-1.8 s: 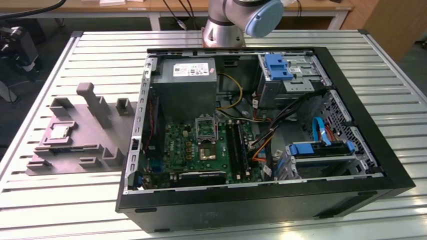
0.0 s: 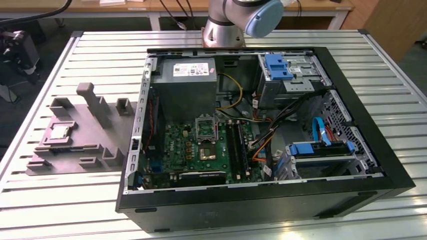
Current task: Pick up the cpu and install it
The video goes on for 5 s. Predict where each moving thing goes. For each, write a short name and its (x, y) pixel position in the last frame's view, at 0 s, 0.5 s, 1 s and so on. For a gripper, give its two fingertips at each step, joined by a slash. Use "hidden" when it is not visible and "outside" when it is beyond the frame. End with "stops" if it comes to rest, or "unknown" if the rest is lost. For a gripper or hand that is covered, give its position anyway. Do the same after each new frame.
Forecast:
gripper: (37, 88)/(11, 90) (38, 91)/(12, 93) (39, 93)/(13, 95) (39, 94)/(14, 95) (40, 95)/(15, 96) (41, 96)/(15, 97) (42, 97)/(17, 99) (43, 98)/(18, 99) stops

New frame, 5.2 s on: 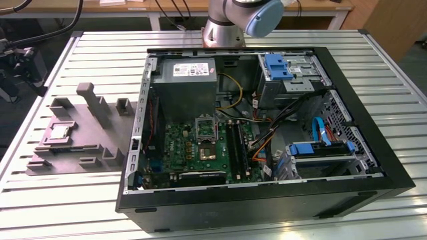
gripper: (45, 100)/(20, 101) (45, 101)/(21, 102) (46, 101)/(21, 103) (47, 102)/(22, 103) (47, 103)/(23, 104) (48, 103)/(23, 105) (48, 104)/(24, 105) (49, 105)/(25, 106) (49, 107)/(25, 108) (51, 109)/(27, 110) (52, 110)/(28, 112)

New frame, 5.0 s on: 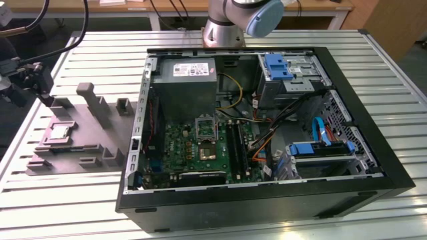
gripper: (52, 110)/(28, 112) (53, 111)/(29, 113) (54, 113)/(31, 114) (55, 114)/(32, 115) (55, 114)/(32, 115) (56, 115)/(33, 116) (56, 115)/(33, 117) (57, 116)/(34, 118) (59, 118)/(36, 119) stops

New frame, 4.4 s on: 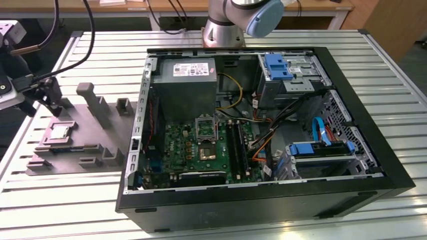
gripper: (60, 120)/(38, 121) (60, 120)/(38, 121) (60, 120)/(38, 121) (61, 120)/(38, 122) (63, 122)/(38, 124) (65, 125)/(40, 127) (67, 128)/(43, 129) (69, 130)/(45, 132) (70, 133)/(47, 134) stops

